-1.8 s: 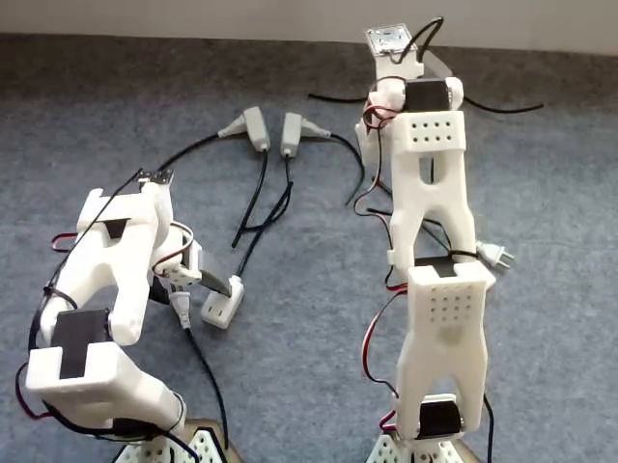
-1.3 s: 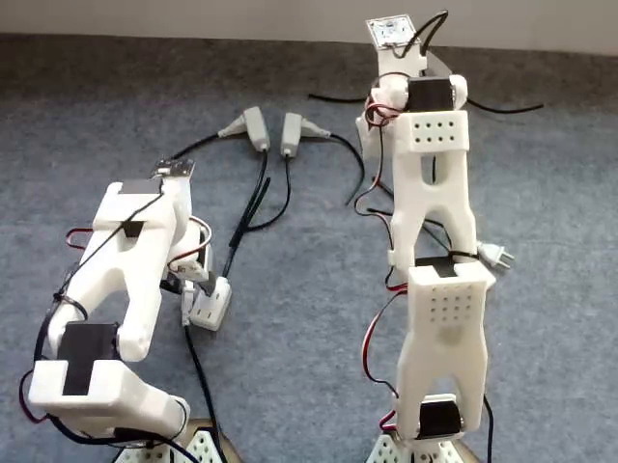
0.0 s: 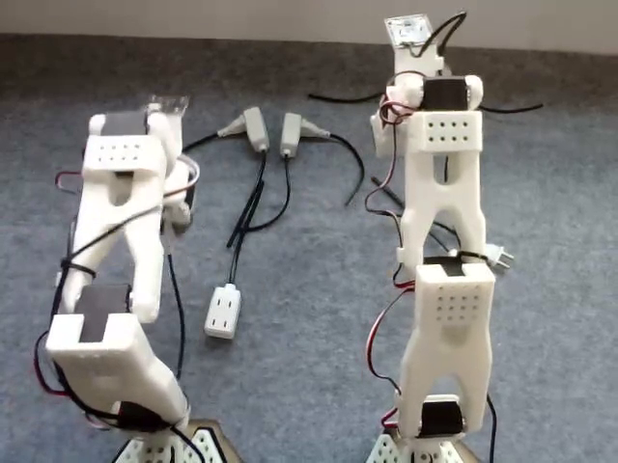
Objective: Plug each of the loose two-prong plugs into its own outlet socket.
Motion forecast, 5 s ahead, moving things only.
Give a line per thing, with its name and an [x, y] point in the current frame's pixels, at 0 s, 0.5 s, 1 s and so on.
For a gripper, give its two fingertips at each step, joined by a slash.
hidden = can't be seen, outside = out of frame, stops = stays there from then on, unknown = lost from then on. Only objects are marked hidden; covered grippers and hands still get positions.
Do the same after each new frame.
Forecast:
left gripper: [164, 231]/[180, 232] [154, 246]/[172, 242] [145, 262]/[164, 251] [135, 278]/[156, 260] [134, 281]/[148, 265] [132, 278]/[153, 263] [134, 271]/[162, 254] [138, 262]/[167, 244] [150, 245]/[166, 234] [163, 187]/[179, 179] [186, 155]/[201, 152]
right gripper: [415, 150]/[432, 150] [417, 150]/[433, 150] [418, 150]/[434, 150] [419, 150]/[436, 150] [419, 150]/[436, 150] [419, 150]/[436, 150] [419, 150]/[436, 150] [419, 150]/[436, 150] [419, 150]/[436, 150] [436, 148]/[453, 147] [443, 147]/[460, 147]

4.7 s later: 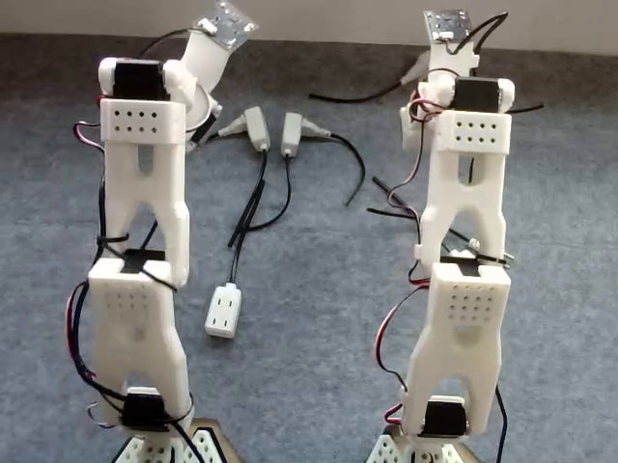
white two-prong plug: hidden hidden hidden [259, 167] [293, 177] stops
left gripper: [169, 164]/[183, 156] [198, 150]/[213, 150] [242, 165]/[259, 169] [251, 163]/[274, 162] [284, 174]/[309, 175] [283, 174]/[308, 176] [282, 174]/[307, 176] [282, 174]/[307, 176] [286, 178]/[309, 180] stops
right gripper: [443, 147]/[460, 147] [443, 147]/[460, 147] [443, 147]/[460, 147] [426, 146]/[442, 146] [430, 111]/[447, 110] [362, 116]/[379, 112] [295, 121]/[312, 115] [290, 162]/[309, 154] [282, 179]/[293, 173] [284, 157]/[294, 153] [286, 134]/[296, 133]

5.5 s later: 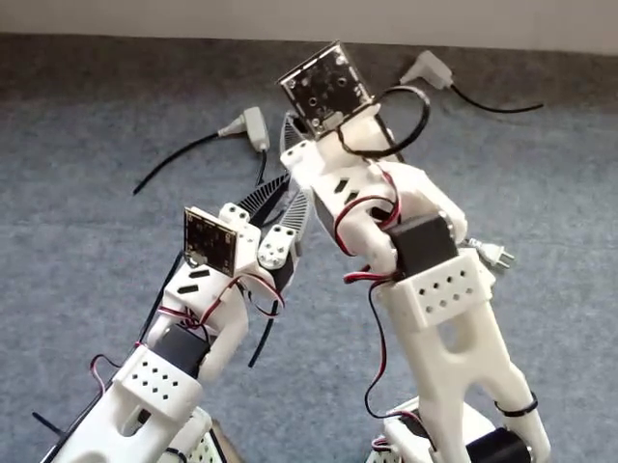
white two-prong plug: [293, 183] [298, 187] [304, 191] [306, 191] [298, 180] [256, 157] hidden hidden hidden [218, 301] [220, 306]
left gripper: [289, 175]/[306, 187] [294, 179]/[311, 190] [299, 183]/[316, 192] [301, 183]/[319, 190] [292, 173]/[310, 176] [248, 153]/[267, 152] [235, 190]/[250, 195] [222, 226]/[233, 238] [216, 256]/[223, 271] [214, 282]/[218, 299] [215, 297]/[218, 316]
right gripper: [288, 112]/[298, 114] [297, 123]/[307, 124] [306, 134]/[316, 134] [316, 133]/[325, 132] [356, 148]/[366, 146] [400, 124]/[409, 123] [418, 193]/[428, 192] [437, 262]/[446, 262] [442, 298]/[451, 298] [437, 313]/[447, 313] [436, 318]/[445, 318]

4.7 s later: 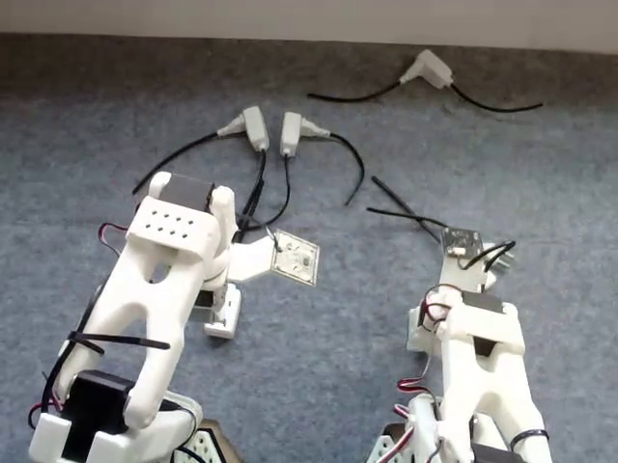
white two-prong plug: [218, 301] [221, 308] hidden hidden [385, 236] [407, 235] [410, 257] [407, 262] [403, 265] [397, 266] [403, 260]
left gripper: [213, 292]/[216, 311] [216, 298]/[219, 316] [231, 286]/[234, 304] [305, 247]/[310, 263] [382, 227]/[392, 242] [406, 224]/[416, 239] [413, 242]/[421, 261] [408, 246]/[416, 267] [404, 252]/[413, 271] [399, 255]/[407, 273] [403, 251]/[413, 267]
right gripper: [436, 318]/[445, 318] [436, 318]/[445, 318] [436, 318]/[446, 318] [440, 313]/[450, 313] [455, 280]/[465, 280] [461, 214]/[471, 215] [424, 158]/[434, 158] [419, 177]/[426, 177] [425, 186]/[432, 185] [425, 181]/[431, 180] [450, 160]/[458, 159]

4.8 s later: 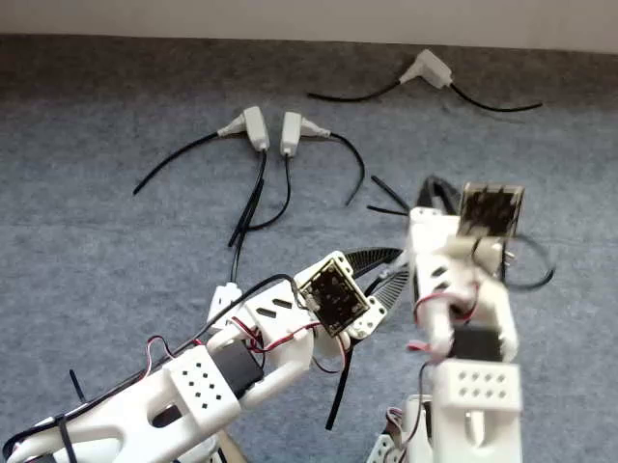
left gripper: [403, 251]/[410, 269] [405, 251]/[416, 263] [290, 198]/[303, 209] [239, 258]/[245, 273] [222, 286]/[224, 302] [219, 296]/[220, 313] [220, 302]/[220, 319] [227, 313]/[225, 330] [226, 316]/[224, 333] stops
right gripper: [428, 177]/[436, 176] [484, 133]/[491, 132] [497, 258]/[506, 261] [471, 316]/[480, 319] [462, 318]/[471, 321] stops

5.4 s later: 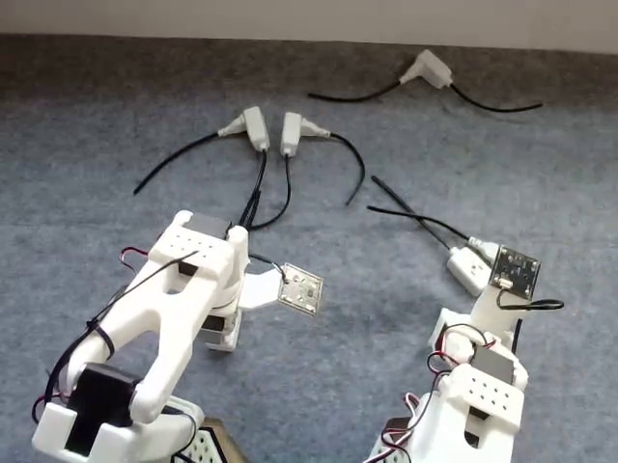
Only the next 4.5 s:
white outlet socket: [224, 323] [222, 324] [222, 323] [226, 311] [230, 300] stops
left gripper: [223, 316]/[222, 335] [220, 316]/[219, 335] [213, 299]/[214, 317] [186, 212]/[199, 231] [159, 125]/[183, 145] [131, 202]/[154, 214] [102, 278]/[124, 284] [78, 340]/[100, 340] [75, 343]/[96, 343] [73, 343]/[95, 343]
right gripper: [461, 318]/[469, 321] [461, 318]/[469, 321] [458, 316]/[467, 319] [448, 305]/[457, 306] [437, 293]/[447, 294] [367, 275]/[377, 275] [297, 256]/[307, 256] [234, 246]/[245, 247] [212, 272]/[223, 273] [226, 293]/[237, 294]

